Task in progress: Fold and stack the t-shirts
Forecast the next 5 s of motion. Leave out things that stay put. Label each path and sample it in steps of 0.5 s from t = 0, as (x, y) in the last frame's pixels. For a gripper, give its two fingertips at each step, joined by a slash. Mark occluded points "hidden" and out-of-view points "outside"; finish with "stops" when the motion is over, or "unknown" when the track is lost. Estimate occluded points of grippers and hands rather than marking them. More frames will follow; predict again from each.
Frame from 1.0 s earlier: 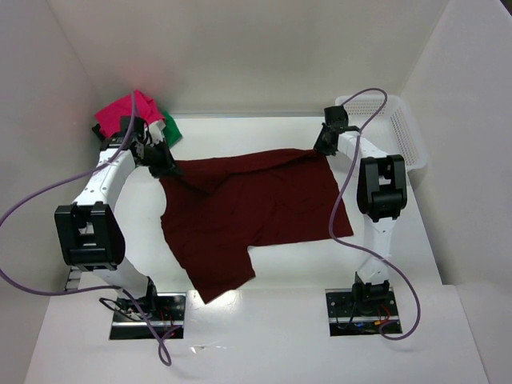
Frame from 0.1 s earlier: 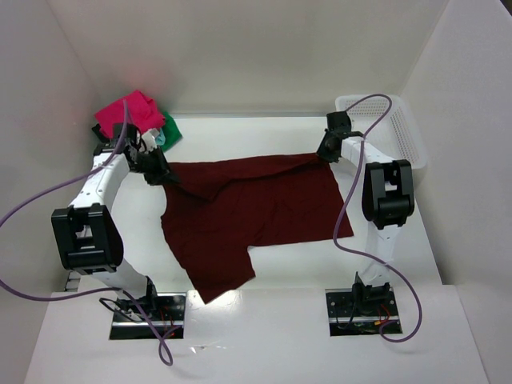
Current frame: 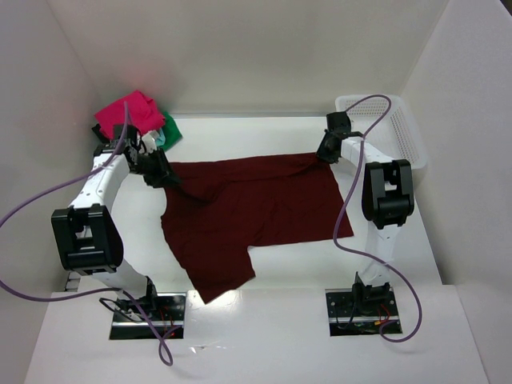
robot's left gripper: (176, 184)/(181, 182) (162, 172)/(181, 163) (171, 160)/(184, 153) (174, 160)/(187, 155) (174, 160)/(187, 155) (172, 171)/(186, 165) (167, 183)/(181, 176) (172, 180)/(182, 175) (176, 179)/(176, 179) (162, 183)/(162, 183) (159, 187)/(161, 186)
robot's right gripper: (319, 158)/(323, 159) (313, 149)/(331, 157) (319, 153)/(326, 156) (321, 163)/(324, 164) (325, 177)/(327, 178) (323, 143)/(328, 146) (308, 154)/(312, 156) (305, 153)/(308, 154) (306, 153)/(308, 154) stops

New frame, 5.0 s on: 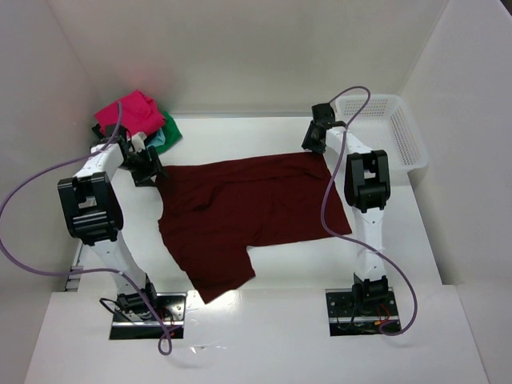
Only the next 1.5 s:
robot's left gripper: (157, 184)/(170, 177) (190, 181)/(207, 179) (195, 194)/(212, 195) (197, 198)/(214, 200)
robot's right gripper: (306, 148)/(313, 151) (306, 145)/(320, 151) (297, 157)/(311, 163) (296, 157)/(310, 163)

